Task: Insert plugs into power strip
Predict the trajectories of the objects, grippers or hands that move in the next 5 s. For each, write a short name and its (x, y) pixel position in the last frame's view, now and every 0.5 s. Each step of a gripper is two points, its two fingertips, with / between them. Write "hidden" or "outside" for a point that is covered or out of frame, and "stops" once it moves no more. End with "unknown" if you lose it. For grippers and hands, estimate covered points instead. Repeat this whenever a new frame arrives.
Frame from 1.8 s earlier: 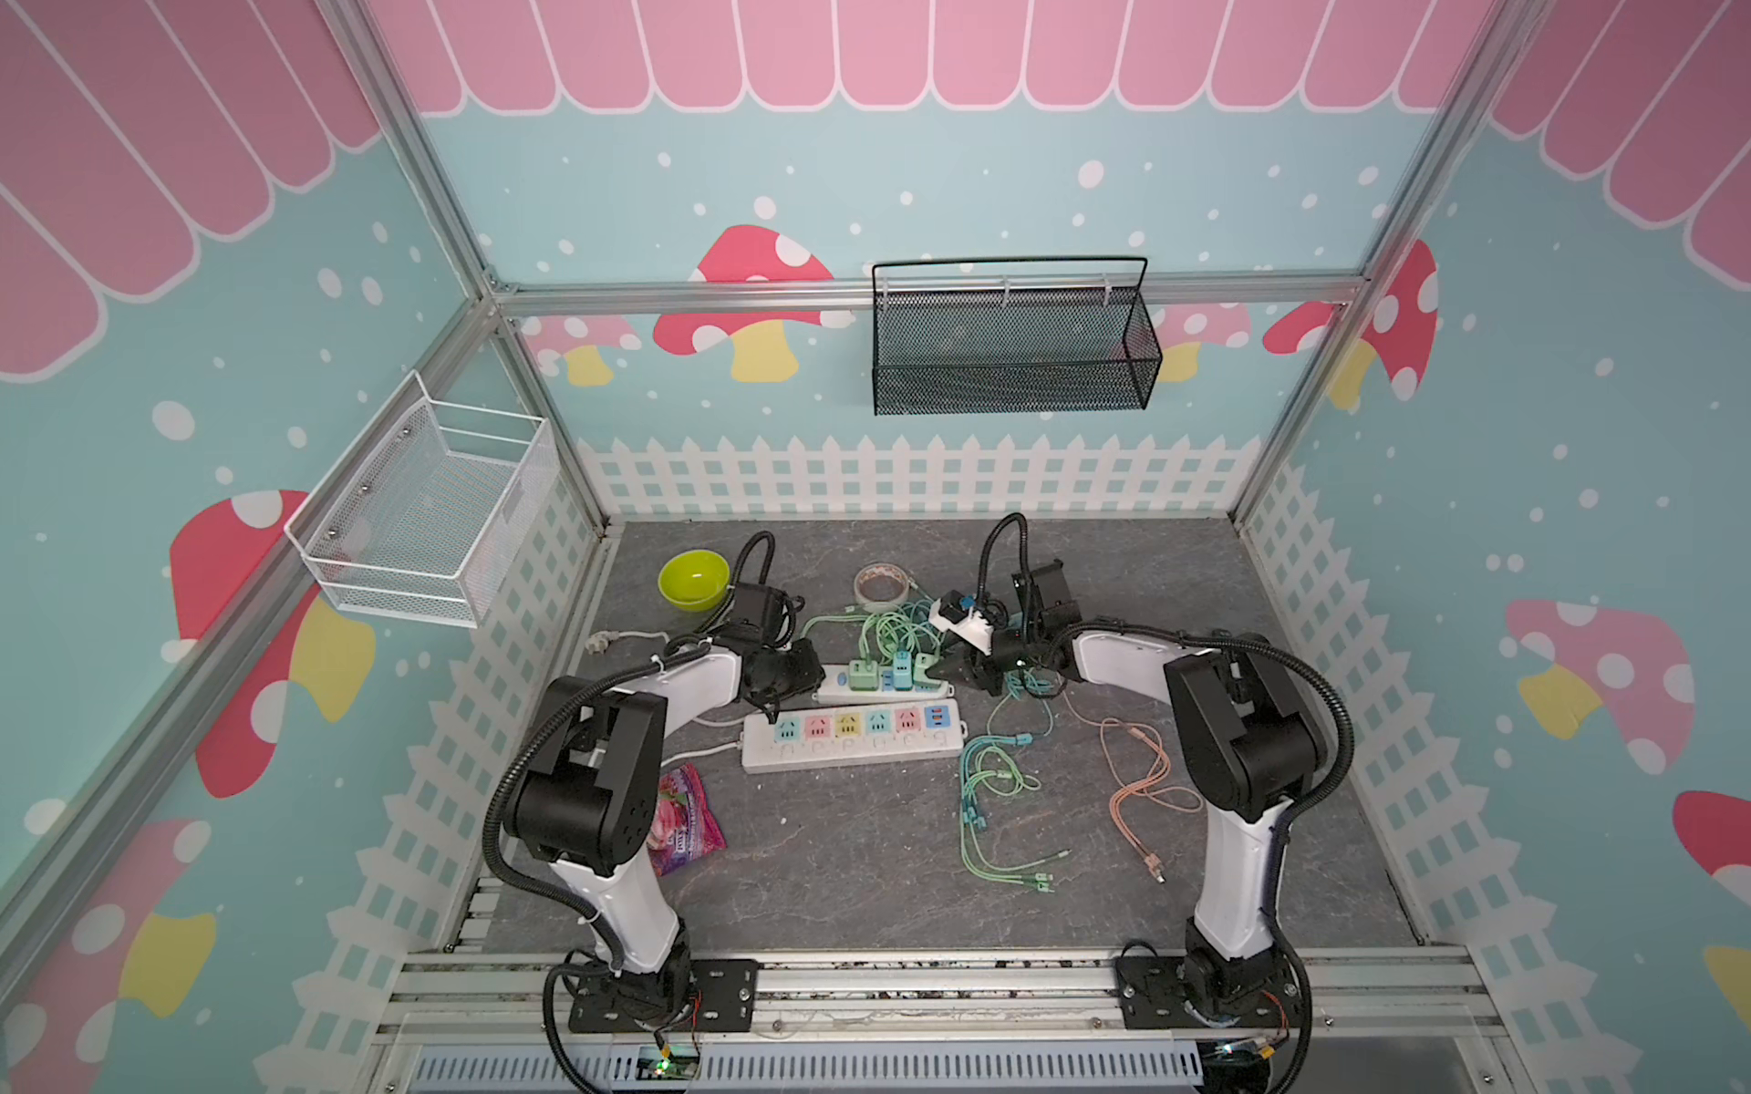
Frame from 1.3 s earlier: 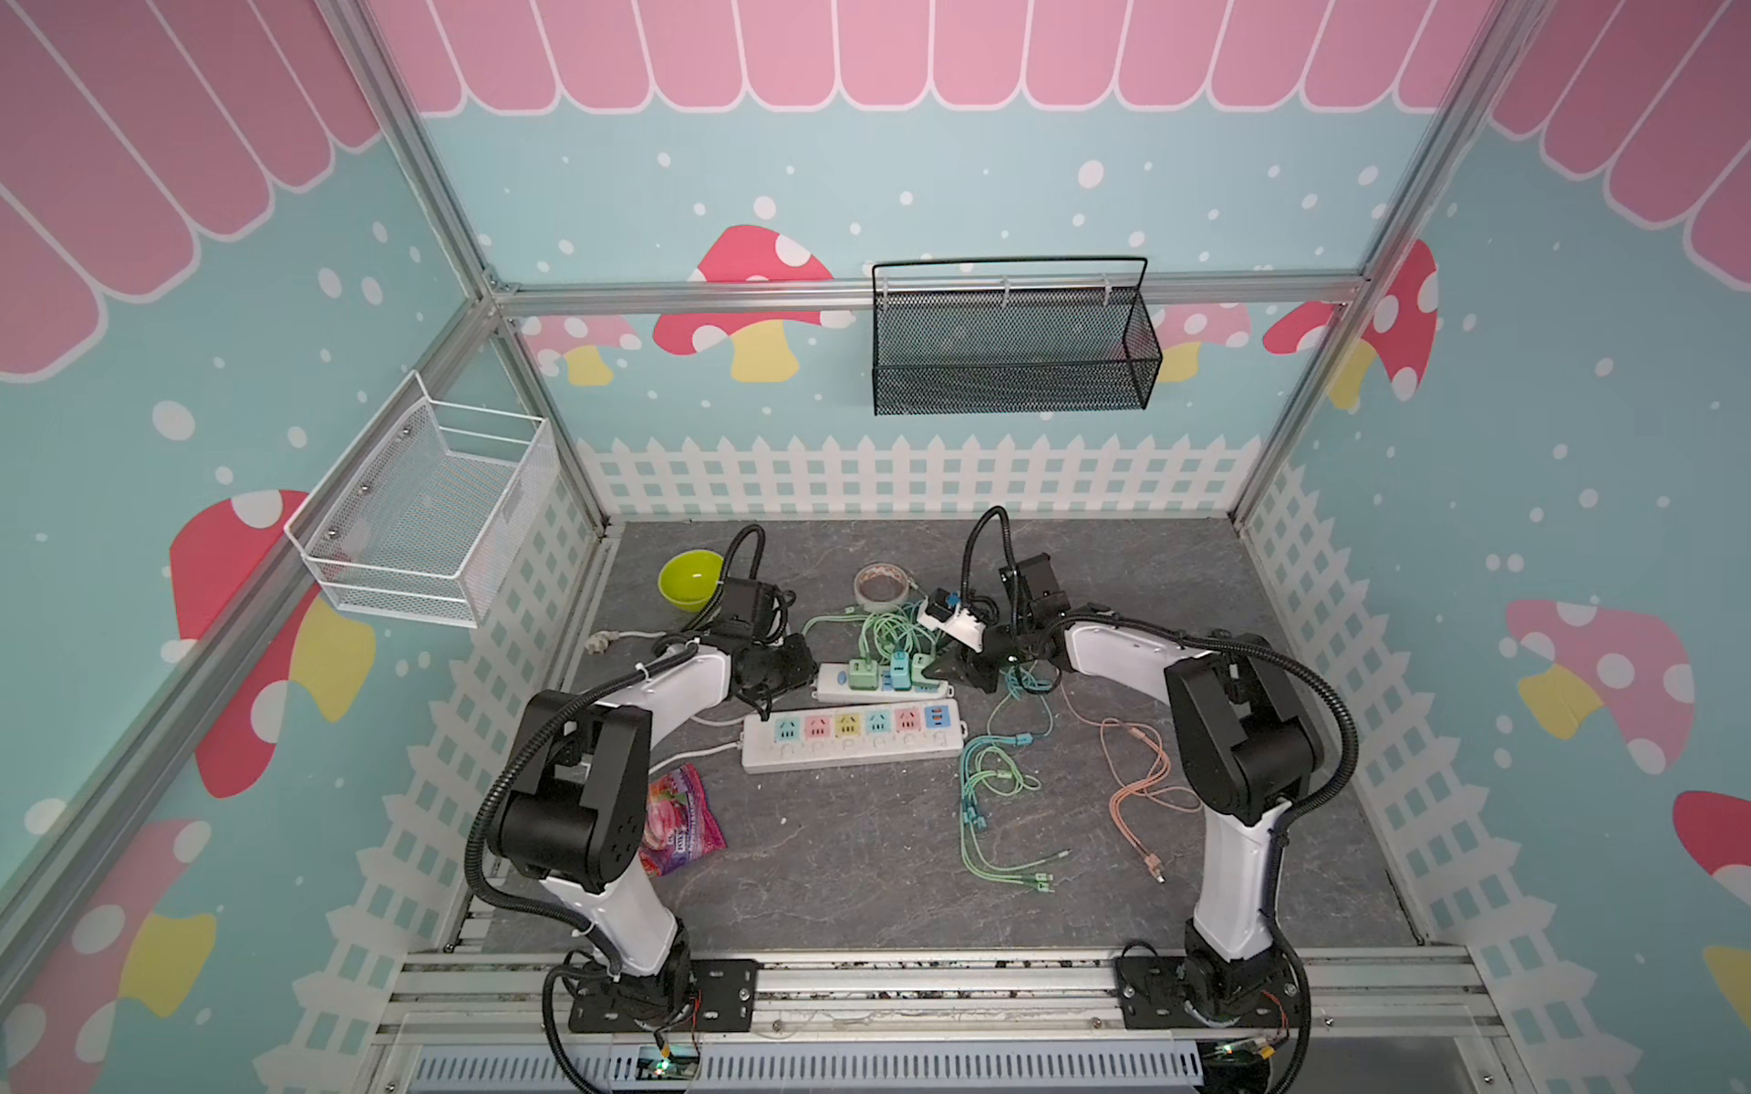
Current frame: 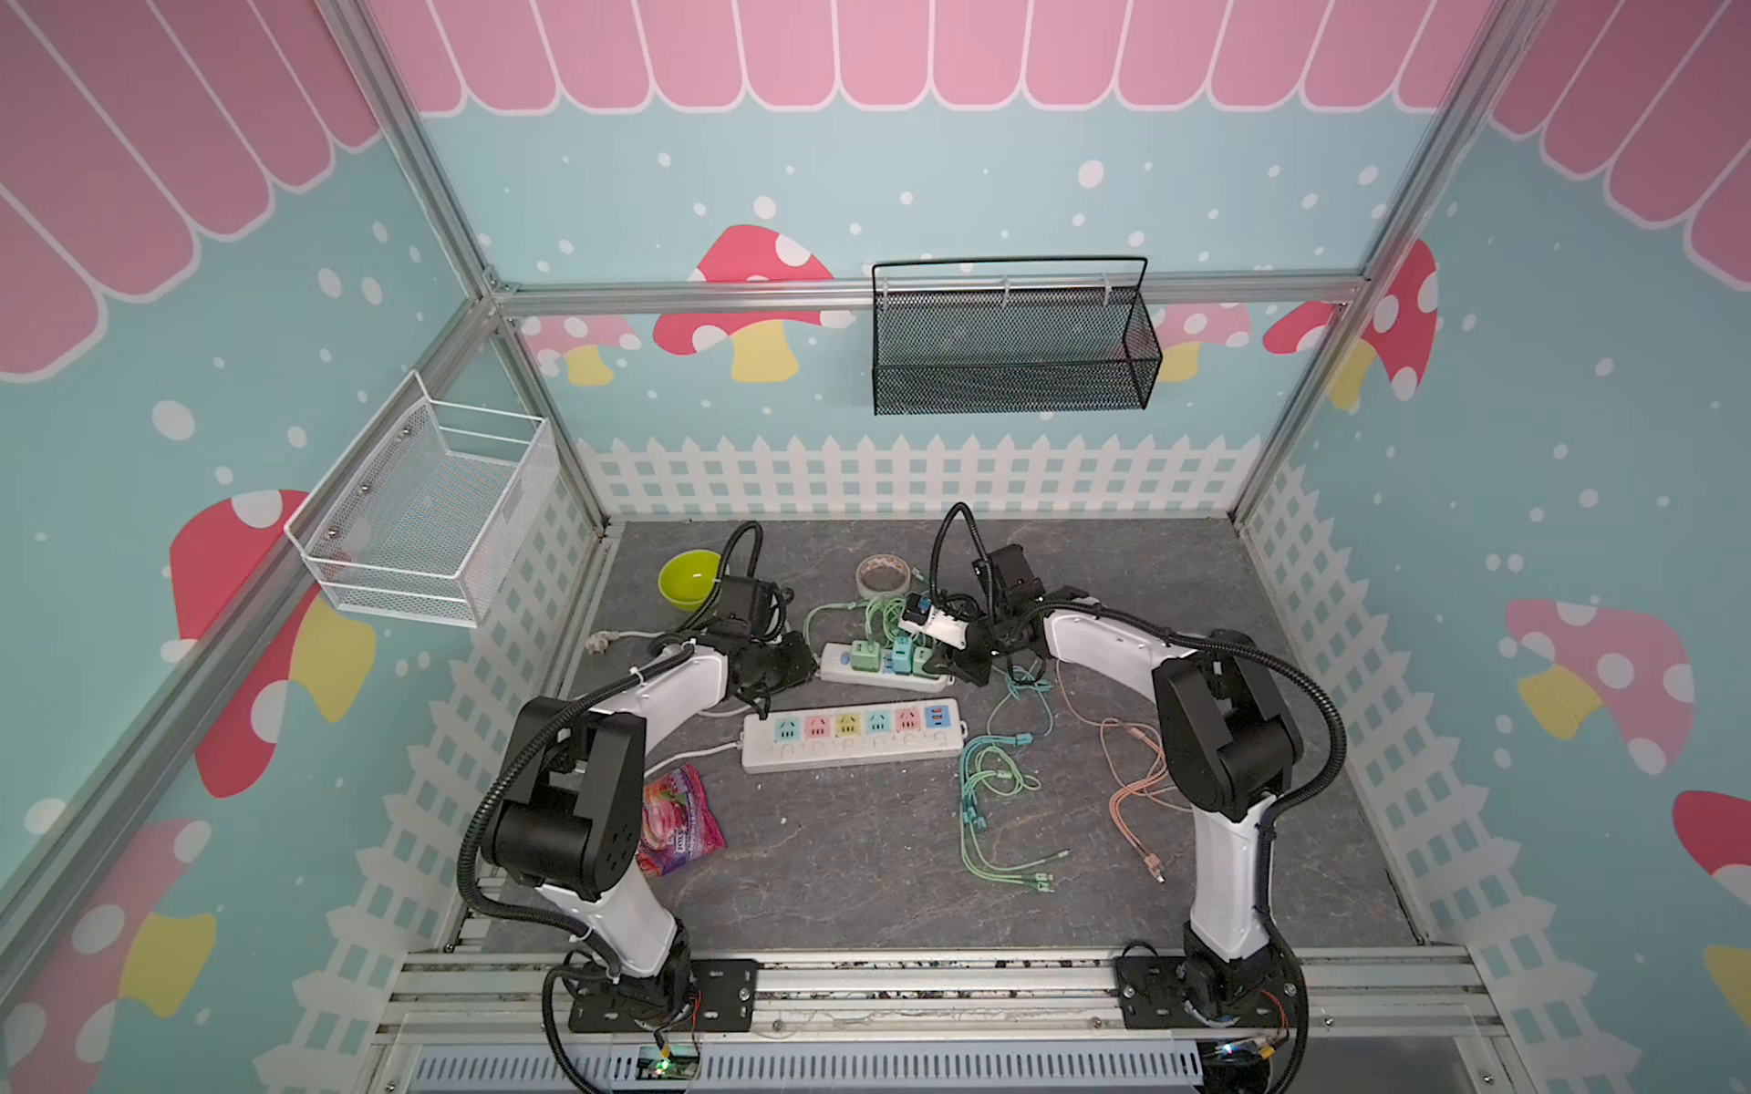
robot's left gripper: (799, 673)/(815, 666) (797, 671)/(814, 664) (789, 668)/(810, 660) (784, 664)/(806, 656) (776, 668)/(803, 657) (769, 659)/(798, 648) (762, 660)/(792, 648) (756, 662)/(787, 651) stops
robot's right gripper: (930, 671)/(934, 656) (929, 669)/(933, 655) (942, 698)/(952, 666) (949, 712)/(962, 672) (963, 688)/(987, 649) (1029, 631)/(1077, 610) (1072, 606)/(1138, 603) (1090, 597)/(1155, 604) (1103, 597)/(1166, 614) (1104, 596)/(1156, 625) (1101, 617)/(1143, 650)

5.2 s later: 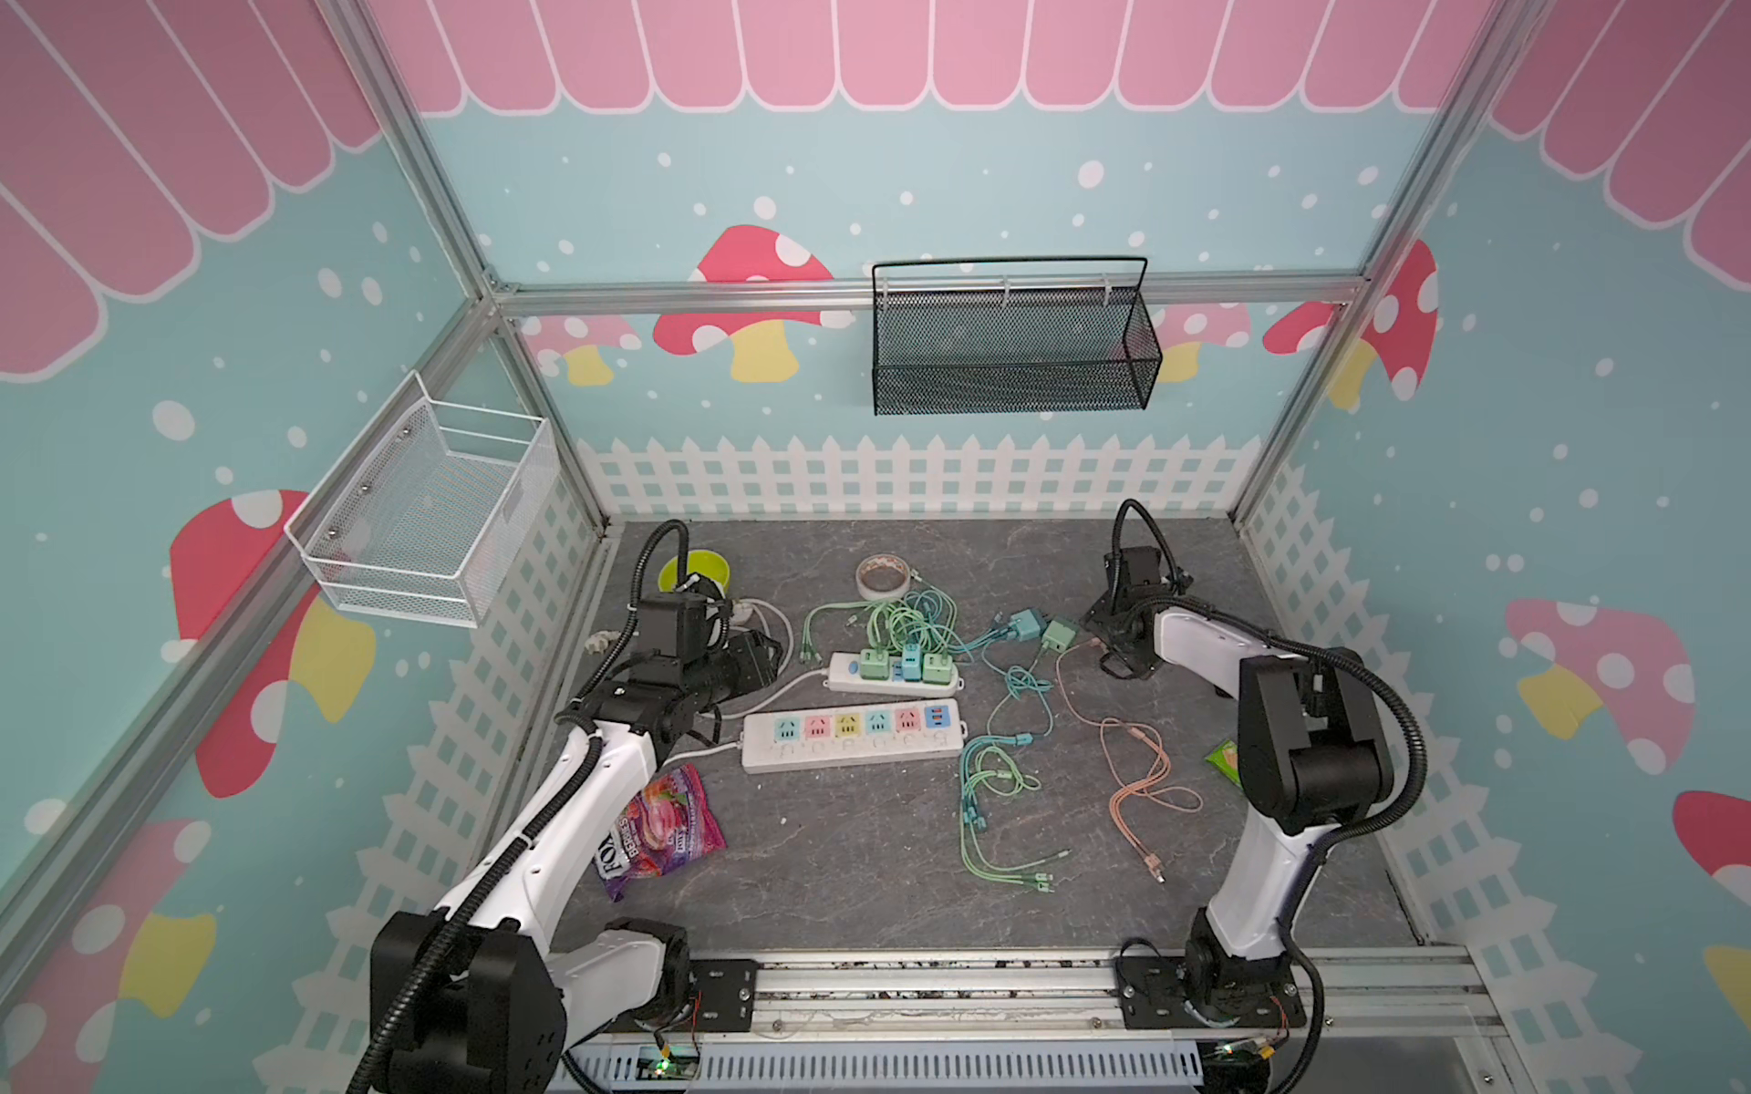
pink charger plug: (1103, 643) hidden hidden hidden hidden (1051, 547) (1013, 573) (975, 606) (955, 632) (943, 639) (938, 632)
pink charging cable: (1138, 774) (1138, 774) (1138, 774) (1142, 777) (1163, 790) (1133, 757) (1087, 730) (1068, 735) (1062, 743) stops
robot's left gripper: (745, 660)/(778, 649) (745, 663)/(777, 652) (744, 664)/(777, 653) (743, 664)/(775, 652) (755, 663)/(786, 653) (783, 647)/(810, 638) (821, 622)/(846, 615) (869, 633)/(894, 630) (896, 633)/(917, 631) (915, 650)/(931, 650) (915, 645)/(923, 646)
robot's right gripper: (1101, 621)/(1139, 656) (1098, 632)/(1131, 665) (1104, 631)/(1128, 657) (1107, 634)/(1128, 650) (1100, 611)/(1126, 618) (1059, 570)/(1087, 561) (1003, 589)/(1024, 569) (962, 635)/(978, 607) (939, 668)/(952, 637) (927, 669)/(940, 637) (932, 672)/(958, 624)

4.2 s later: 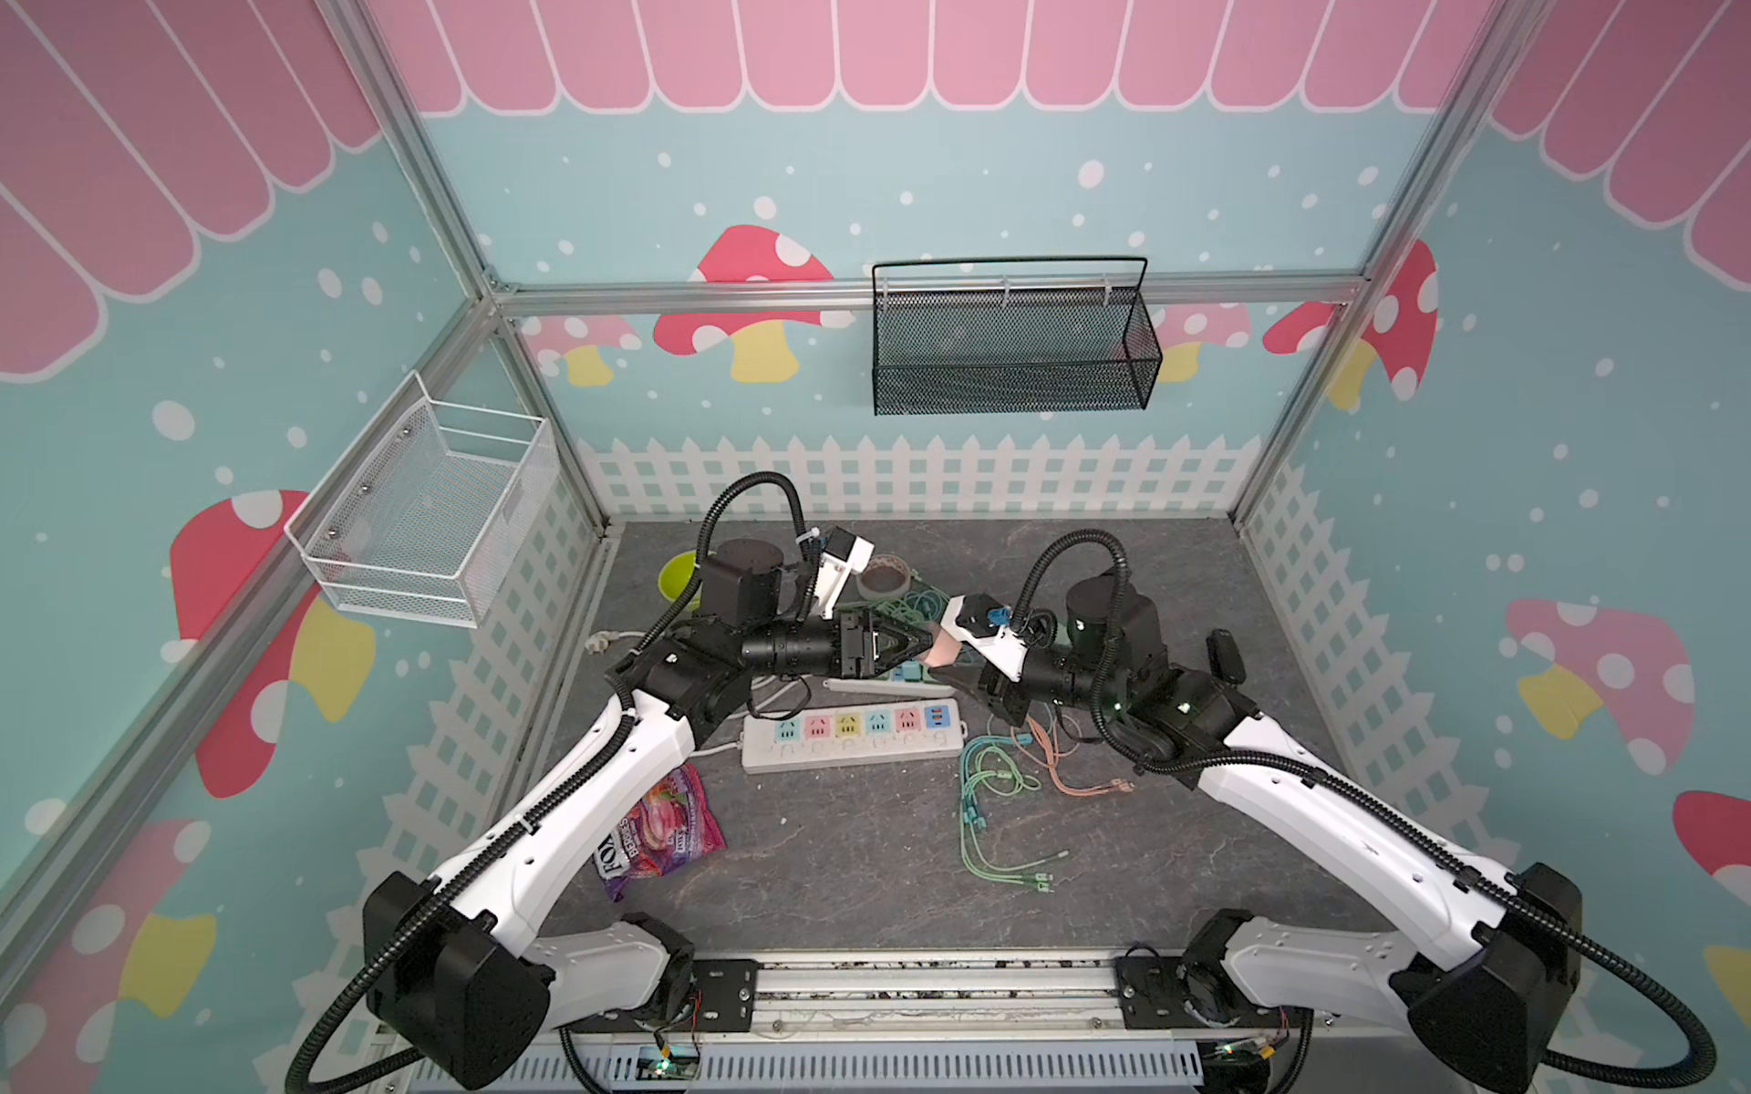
pink charger plug: (947, 643) (941, 636) (935, 629) (936, 615) (934, 609) (925, 612) (919, 611) (915, 615) (898, 610) (859, 534) (805, 471)
pink charging cable: (1059, 747) (1059, 748) (1059, 749) (1046, 749) (1029, 738) (1004, 722) (971, 703) (960, 693) (959, 698) (934, 618) (890, 572)
robot's left gripper: (909, 643)/(929, 642) (917, 648)/(927, 648) (914, 633)/(922, 633) (918, 609)/(925, 611) (912, 605)/(916, 610) (908, 617)/(912, 622) (904, 619)/(907, 624) (902, 624)/(906, 629) (885, 636)/(898, 649) (810, 674)/(838, 678) (773, 729)/(804, 724)
robot's right gripper: (931, 669)/(944, 637) (928, 670)/(941, 638) (946, 669)/(981, 613) (938, 725)/(956, 684) (930, 683)/(939, 654) (933, 653)/(938, 631) (926, 626)/(927, 610) (920, 619)/(920, 609) (909, 610)/(913, 600) (862, 530)/(873, 520) (799, 467)/(810, 457)

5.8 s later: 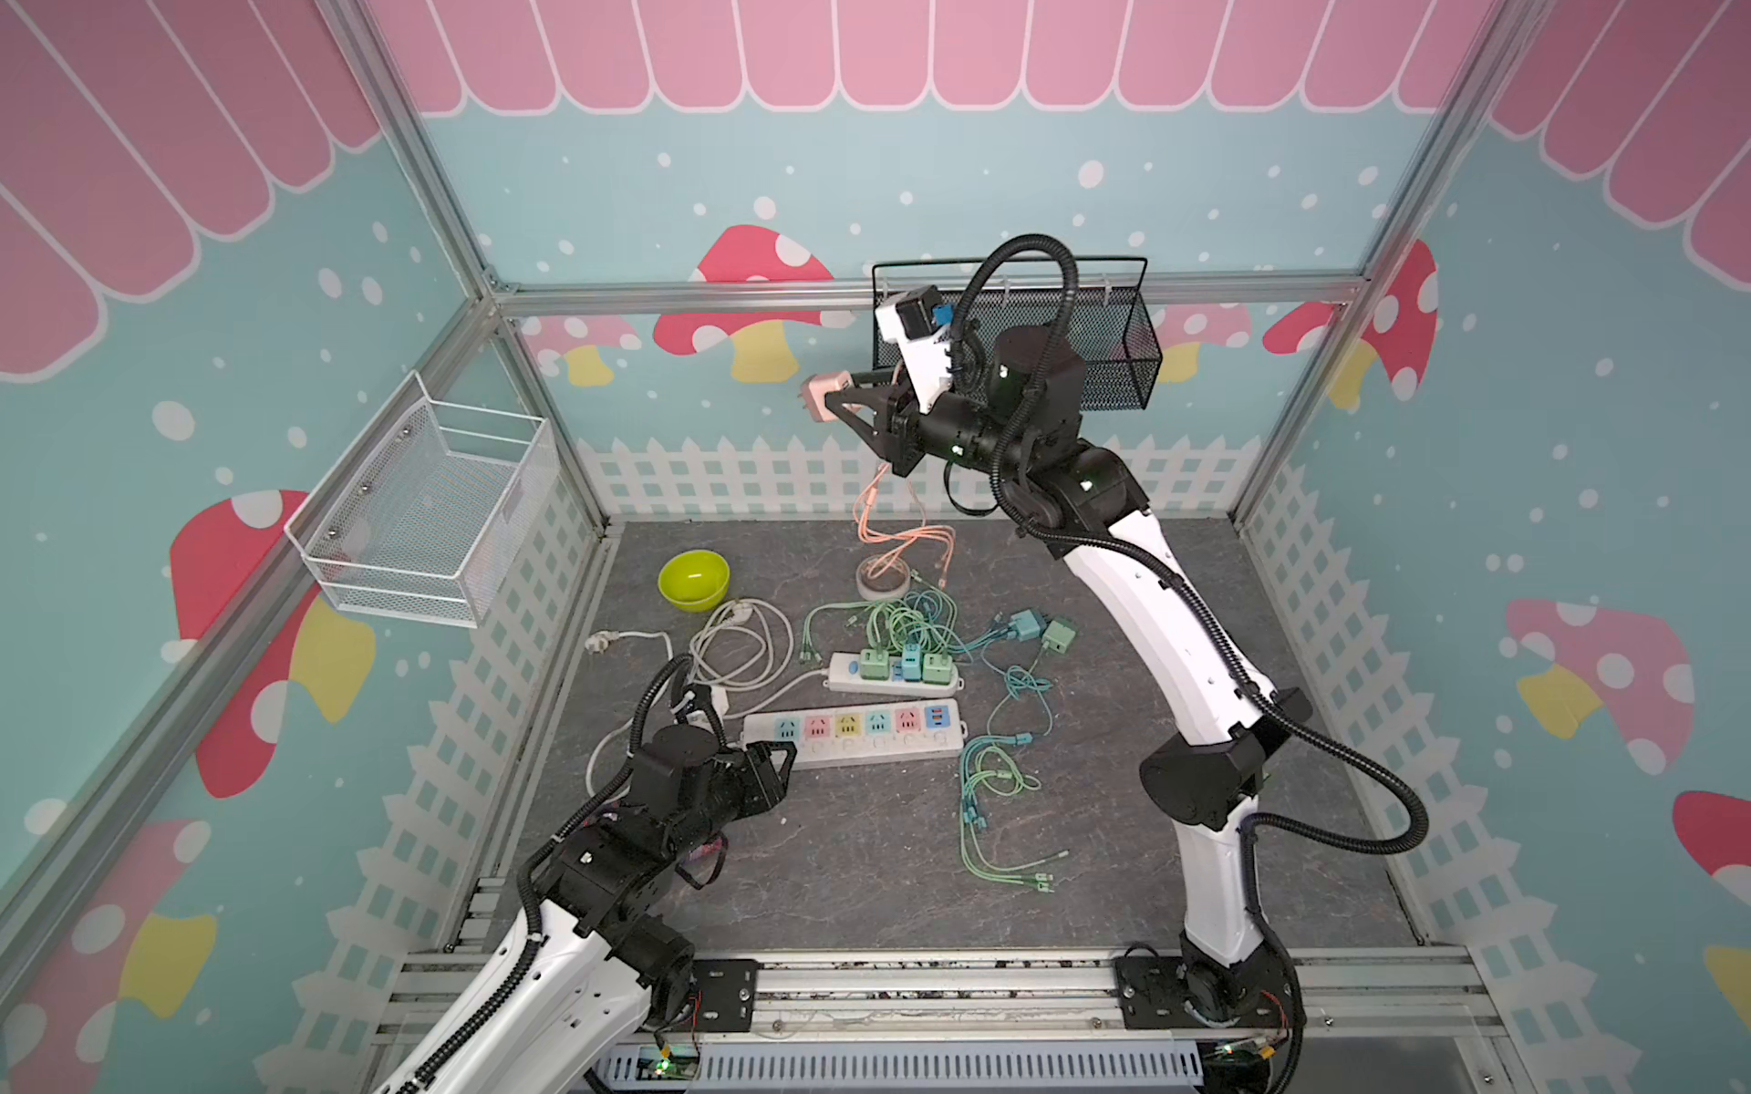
pink charger plug: (829, 397) (802, 427) (793, 516) (788, 600) (804, 638) (794, 678) (789, 697) (786, 711) stops
pink charging cable: (900, 539) (884, 552) (865, 591) (848, 625) hidden hidden hidden (840, 618) stops
robot's left gripper: (761, 758)/(792, 749) (762, 758)/(792, 749) (757, 771)/(787, 760) (742, 773)/(771, 758) (739, 758)/(758, 745) stops
robot's right gripper: (829, 397)/(843, 385) (803, 427)/(814, 416) (776, 505)/(786, 497) (783, 606)/(793, 597) (795, 637)/(803, 625) (780, 691)/(786, 676) (788, 721)/(792, 705) stops

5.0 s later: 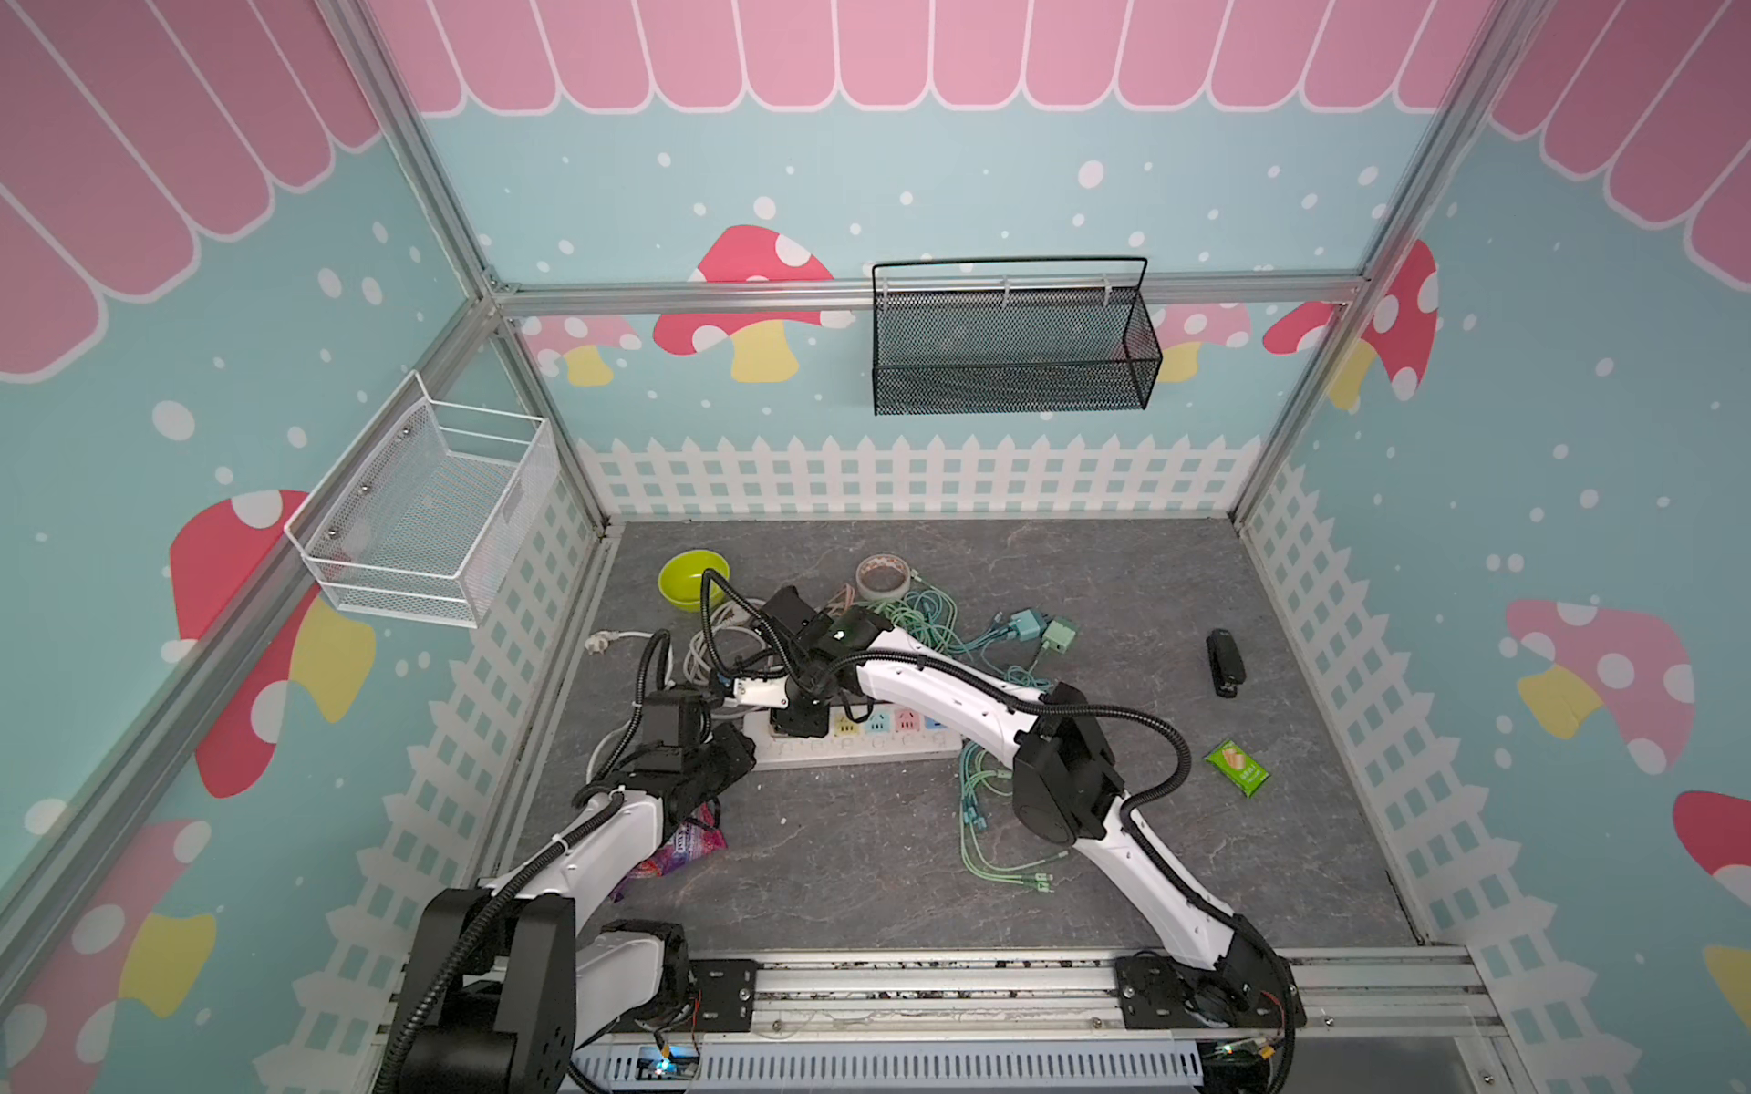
robot's left gripper: (742, 753)/(752, 745) (741, 756)/(751, 748) (741, 750)/(752, 742) (740, 755)/(751, 746) (738, 754)/(751, 744) (739, 735)/(753, 724) (755, 716)/(768, 707) (767, 719)/(780, 710) (768, 717)/(781, 710) (762, 708)/(778, 698) (723, 723)/(753, 702)
robot's right gripper: (781, 727)/(783, 710) (780, 730)/(781, 713) (777, 725)/(780, 708) (780, 738)/(786, 707) (797, 752)/(805, 712) (830, 763)/(840, 721) (905, 719)/(923, 683) (922, 704)/(943, 671) (934, 694)/(956, 663) (951, 671)/(977, 647) (1010, 635)/(1046, 624)

